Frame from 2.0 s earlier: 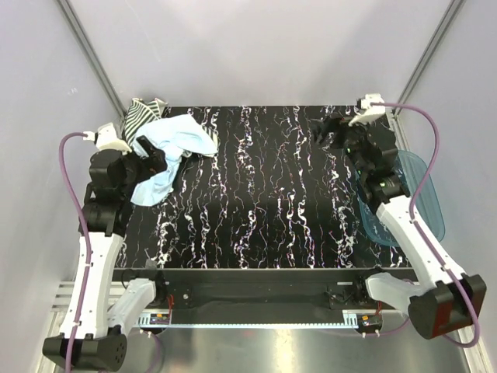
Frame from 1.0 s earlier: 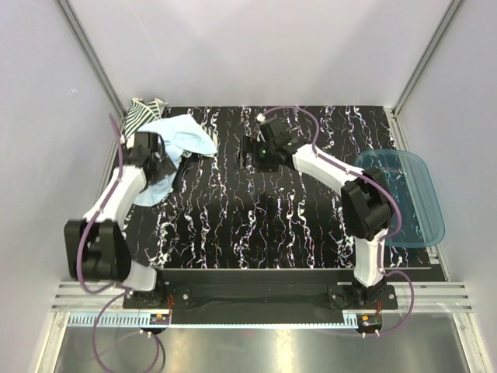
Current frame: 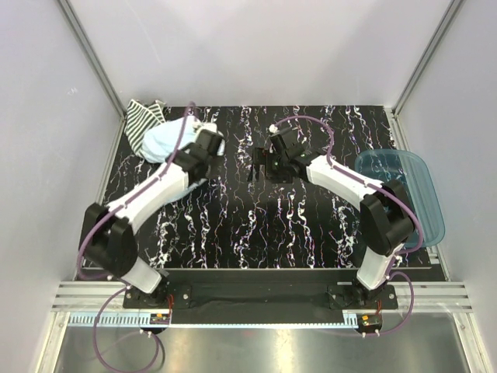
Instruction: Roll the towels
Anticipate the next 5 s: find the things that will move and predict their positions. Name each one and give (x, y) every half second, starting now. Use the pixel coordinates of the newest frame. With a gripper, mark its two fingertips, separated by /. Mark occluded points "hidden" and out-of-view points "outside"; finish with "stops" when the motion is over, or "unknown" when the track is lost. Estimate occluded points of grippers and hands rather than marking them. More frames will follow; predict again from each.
light blue towel: (182, 152) (208, 174) (208, 174) (208, 174) (208, 174) (209, 174) (209, 174) (233, 150) (269, 186) (268, 192) (262, 194)
green and white striped towel: (158, 131) (178, 141) (178, 141) (178, 141) (178, 141) (178, 141) (178, 141) (184, 141) (216, 141) (218, 142) (213, 143)
robot's left gripper: (209, 171)/(209, 171) (198, 206)/(226, 208) (178, 215)/(205, 209) (169, 216)/(197, 211) (169, 215)/(197, 211) (169, 215)/(197, 211) (169, 215)/(197, 211) (172, 218)/(199, 212) (174, 211)/(200, 202) (199, 161)/(222, 155) (195, 157)/(198, 156)
robot's right gripper: (250, 180)/(272, 181) (263, 174)/(285, 179) (252, 156)/(268, 161) (253, 149)/(263, 153) (252, 151)/(259, 153) (257, 152)/(257, 152) (259, 149)/(259, 149) (308, 98)/(308, 98) (365, 137)/(365, 137) (350, 154)/(350, 154) (349, 156)/(349, 156)

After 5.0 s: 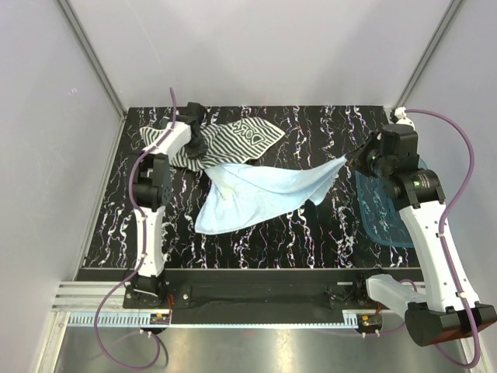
light blue towel: (262, 194) (259, 194) (258, 194) (258, 194) (258, 194) (258, 194) (258, 194) (258, 194) (258, 194) (248, 189) (226, 179)
green and white striped towel: (215, 143) (180, 137) (185, 138) (180, 138) (171, 139) (149, 140) (137, 141) stops
robot's left gripper: (196, 158)/(199, 157) (138, 120)/(146, 113) (147, 125)/(162, 114) (216, 139)/(230, 133) (177, 143)/(191, 133) (136, 134)/(152, 121) (165, 203)/(183, 190) (187, 244)/(204, 232) (192, 239)/(206, 229) (197, 224)/(197, 224) (143, 130)/(143, 130)
robot's right gripper: (349, 156)/(349, 156) (346, 158)/(346, 158) (344, 163)/(344, 163) (343, 166)/(343, 166) (343, 167)/(343, 167) (340, 168)/(340, 168) (342, 169)/(342, 169) (345, 174)/(345, 174) (345, 176)/(345, 176) (344, 177)/(344, 177) (346, 131)/(346, 131)

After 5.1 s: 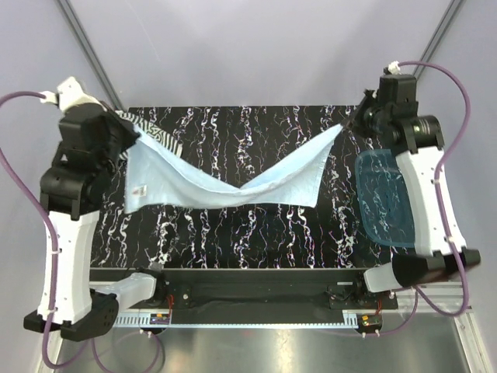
light blue towel: (223, 178) (238, 157) (235, 175) (235, 187) (235, 126) (243, 151) (239, 183) (243, 188) (248, 189) (248, 188) (246, 184)
robot's left gripper: (131, 122)/(131, 122) (142, 107)/(142, 107) (140, 195)/(140, 195) (138, 195)/(138, 195) (126, 81)/(126, 81) (140, 165)/(140, 165) (149, 218)/(149, 218) (149, 217)/(149, 217) (150, 219)/(150, 219) (150, 215)/(150, 215) (143, 202)/(143, 202)
robot's right gripper: (345, 124)/(345, 124) (348, 106)/(348, 106) (336, 198)/(336, 198) (330, 176)/(330, 176) (347, 86)/(347, 86) (345, 138)/(345, 138) (331, 214)/(331, 214) (345, 213)/(345, 213) (362, 213)/(362, 213) (352, 219)/(352, 219) (345, 189)/(345, 189)

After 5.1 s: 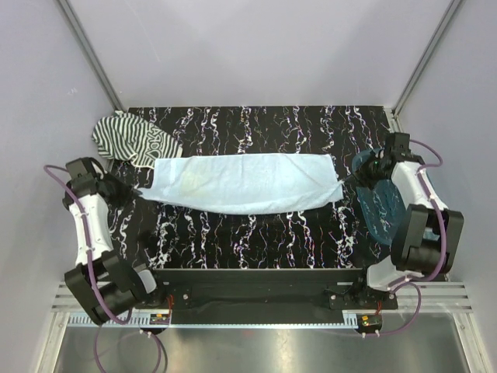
light blue towel: (245, 183) (245, 176) (244, 174) (244, 173) (245, 173) (245, 173) (245, 173) (245, 173) (241, 173) (234, 175) (234, 176)
robot's left gripper: (140, 193)/(140, 193) (143, 163)/(143, 163) (146, 159)/(146, 159) (154, 158)/(154, 158) (144, 155)/(158, 141) (143, 186)/(157, 171) (155, 203)/(165, 187) (153, 202)/(161, 188) (156, 190)/(156, 189) (142, 191)/(142, 190) (125, 186)/(139, 170)
robot's right gripper: (345, 181)/(345, 181) (341, 157)/(341, 157) (339, 155)/(339, 155) (337, 150)/(337, 150) (329, 131)/(343, 146) (310, 139)/(321, 147) (306, 170)/(310, 173) (306, 171)/(309, 174) (306, 176)/(309, 178) (306, 188)/(308, 190) (303, 181)/(317, 191)

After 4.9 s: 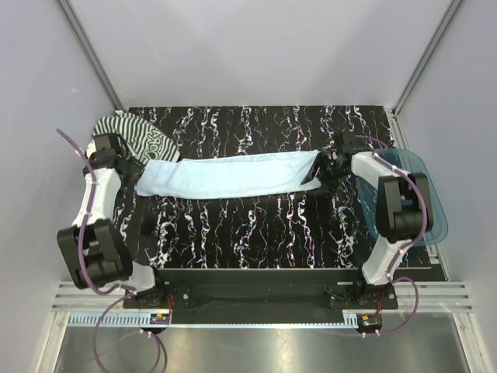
light blue towel: (234, 176) (234, 176) (234, 176) (235, 175) (236, 174) (236, 174) (243, 175) (251, 175) (240, 174) (228, 172) (218, 174)
robot's left gripper: (125, 189)/(139, 172) (139, 198)/(157, 185) (146, 197)/(164, 185) (147, 196)/(166, 185) (148, 196)/(166, 185) (148, 196)/(166, 185) (151, 196)/(169, 185) (153, 195)/(171, 185) (152, 196)/(171, 185) (150, 195)/(169, 184) (145, 195)/(165, 184)
robot's right gripper: (302, 184)/(315, 193) (318, 188)/(329, 197) (326, 182)/(334, 190) (325, 176)/(332, 183) (325, 173)/(333, 181) (328, 176)/(328, 177) (341, 172)/(341, 172) (346, 154)/(346, 154) (271, 129)/(271, 129) (219, 134)/(219, 134) (190, 143)/(190, 143)

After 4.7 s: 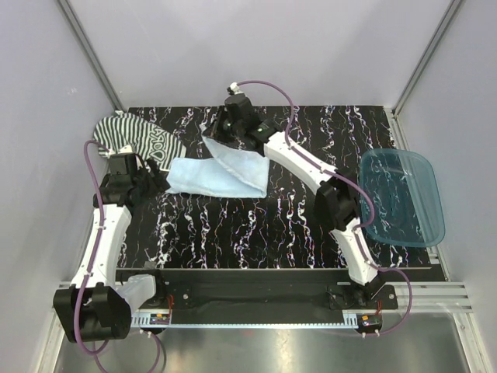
light blue towel: (222, 172) (216, 175) (215, 176) (215, 176) (215, 176) (215, 176) (218, 179) (225, 187) (234, 195) (238, 197) (238, 197)
robot's left gripper: (148, 195)/(168, 184) (144, 195)/(164, 183) (142, 195)/(161, 184) (140, 197)/(160, 185) (146, 198)/(165, 186) (160, 194)/(176, 184) (170, 191)/(170, 191) (173, 195)/(173, 194) (165, 203)/(167, 202) (184, 185)/(198, 182) (260, 204)/(285, 215)
robot's right gripper: (206, 135)/(206, 135) (187, 154)/(187, 154) (174, 179)/(175, 179) (169, 180)/(189, 183) (246, 155)/(265, 161) (255, 189)/(267, 193) (259, 196)/(259, 196) (269, 210)/(269, 210) (281, 222)/(281, 222) (289, 212)/(312, 220) (309, 189)/(334, 199)

